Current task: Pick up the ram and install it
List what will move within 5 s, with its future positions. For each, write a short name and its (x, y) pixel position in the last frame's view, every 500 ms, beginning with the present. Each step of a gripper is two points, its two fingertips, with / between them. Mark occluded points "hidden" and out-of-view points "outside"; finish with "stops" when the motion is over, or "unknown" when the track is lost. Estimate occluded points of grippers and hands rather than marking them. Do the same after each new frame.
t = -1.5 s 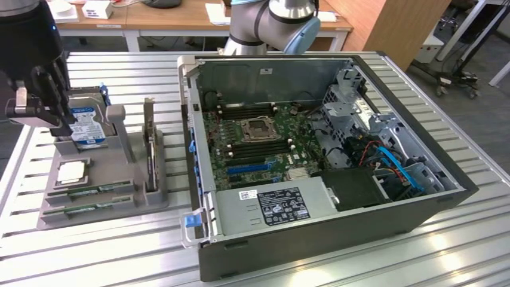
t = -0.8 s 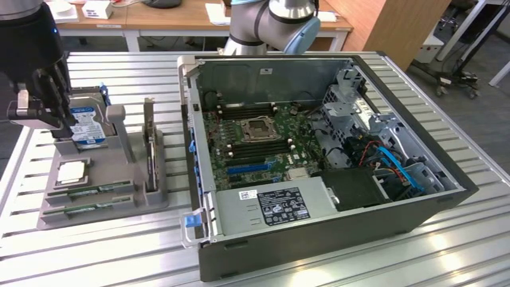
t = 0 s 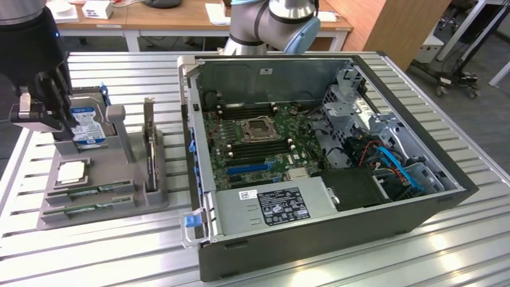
gripper: (69, 127)/(66, 137) (69, 129)/(67, 139) (69, 130)/(67, 140) (68, 134)/(65, 144) (67, 137)/(64, 148) (67, 138)/(65, 148) (69, 141)/(66, 151) (71, 144)/(68, 155) (72, 145)/(69, 155) (71, 148)/(68, 158) (71, 150)/(68, 160)

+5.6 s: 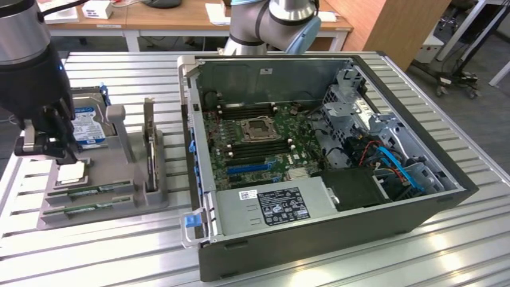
gripper: (71, 151)/(68, 162) (73, 155)/(71, 165) (75, 159)/(73, 169) (78, 162)/(75, 172) (79, 166)/(77, 176) (81, 169)/(79, 179) (81, 169)/(79, 180) (81, 173)/(79, 183) (81, 174)/(78, 185) (81, 175)/(79, 186) (83, 179)/(81, 189)

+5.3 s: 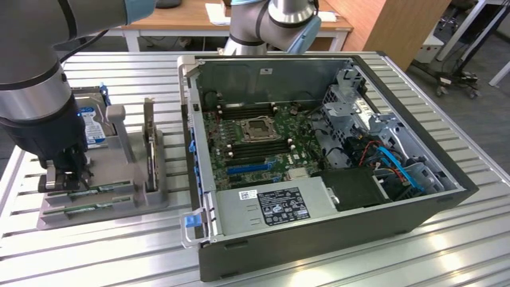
gripper: (83, 179)/(81, 190) (83, 180)/(81, 190) (83, 181)/(81, 192) (84, 183)/(81, 193) (85, 186)/(83, 196) (87, 189)/(85, 200) (88, 192)/(87, 202) (90, 193)/(88, 204) (91, 195)/(89, 205) (92, 197)/(90, 207) (96, 198)/(94, 208)

